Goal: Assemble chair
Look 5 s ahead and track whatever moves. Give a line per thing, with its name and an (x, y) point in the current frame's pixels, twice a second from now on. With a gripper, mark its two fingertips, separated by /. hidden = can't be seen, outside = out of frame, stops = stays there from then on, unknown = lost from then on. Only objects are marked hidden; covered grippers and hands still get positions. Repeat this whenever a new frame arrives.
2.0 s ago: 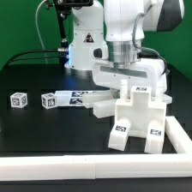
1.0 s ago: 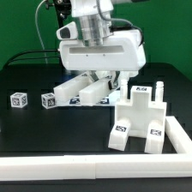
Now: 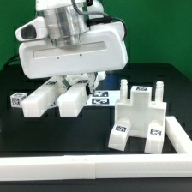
white chair back: (65, 90) (50, 108) (43, 118) (42, 123) (42, 126) stops
gripper: (73, 94)/(87, 93) (57, 114)/(72, 113) (54, 120)/(68, 119) (49, 130)/(63, 130) (42, 131)/(71, 130) (26, 124)/(59, 126) (22, 112)/(56, 116) (30, 114)/(64, 115) (35, 121)/(69, 121) (39, 131)/(72, 131) (46, 136)/(74, 135)

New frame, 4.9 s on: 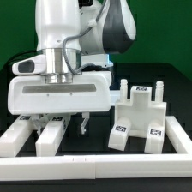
white chair back: (40, 126) (45, 126) (42, 103) (38, 80) (40, 68) (41, 71) (43, 71) (40, 66) (43, 71) (49, 71) (43, 78)
gripper: (44, 136)/(76, 135) (53, 136)/(67, 135) (51, 128)/(65, 128) (45, 92)/(59, 90) (55, 83)/(70, 80) (55, 88)/(69, 85) (59, 92)/(73, 89) (52, 81)/(67, 79) (53, 87)/(67, 85) (59, 87)/(73, 86) (54, 95)/(67, 95)

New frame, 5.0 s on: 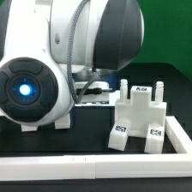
gripper: (54, 95)/(67, 95) (55, 99)/(68, 98) (47, 100)/(77, 98) (44, 97)/(77, 95) (43, 89)/(76, 85) (29, 91)/(60, 81) (26, 92)/(49, 80) (17, 80)/(34, 65) (12, 88)/(21, 75) (14, 88)/(22, 76) (14, 89)/(22, 76)

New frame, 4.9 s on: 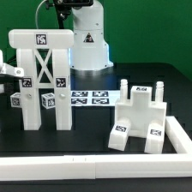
white chair back: (44, 77) (44, 77) (44, 77) (44, 77) (44, 77) (44, 77) (44, 77) (47, 78) (49, 77) (45, 66) (46, 62)
gripper: (14, 89)/(22, 76) (14, 91)/(21, 74) (14, 89)/(22, 77) (14, 84)/(23, 82) (16, 86)/(24, 92) (17, 91)/(23, 102) (25, 96)/(32, 108) (31, 97)/(40, 109) (34, 100)/(38, 105) (33, 99)/(37, 104) (17, 75)/(20, 76)

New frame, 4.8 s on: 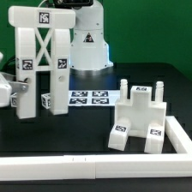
white chair back: (43, 60) (50, 64) (49, 82) (42, 105) (40, 108) (32, 109) (26, 109) (49, 112) (62, 116) (53, 119) (49, 122)
gripper: (23, 84)/(27, 88) (21, 68)/(25, 69) (14, 78)/(19, 78) (10, 93)/(20, 93) (19, 94)/(33, 93) (14, 94)/(28, 93) (8, 93)/(22, 93) (36, 101)/(51, 104) (57, 104)/(72, 110) (43, 105)/(57, 113) (53, 109)/(66, 120)

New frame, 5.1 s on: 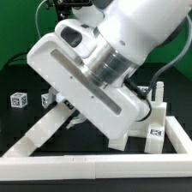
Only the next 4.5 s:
white chair back: (49, 123) (42, 123) (35, 123) (39, 126) (42, 128) (42, 128) (42, 128) (44, 131) (46, 130) (49, 128)
gripper: (52, 111)/(65, 122) (29, 114)/(40, 126) (30, 112)/(45, 129) (21, 110)/(53, 130) (18, 111)/(53, 125) (36, 119)/(70, 132) (29, 123)/(62, 132) (49, 133)/(81, 142) (57, 135)/(72, 139) (57, 135)/(71, 139)

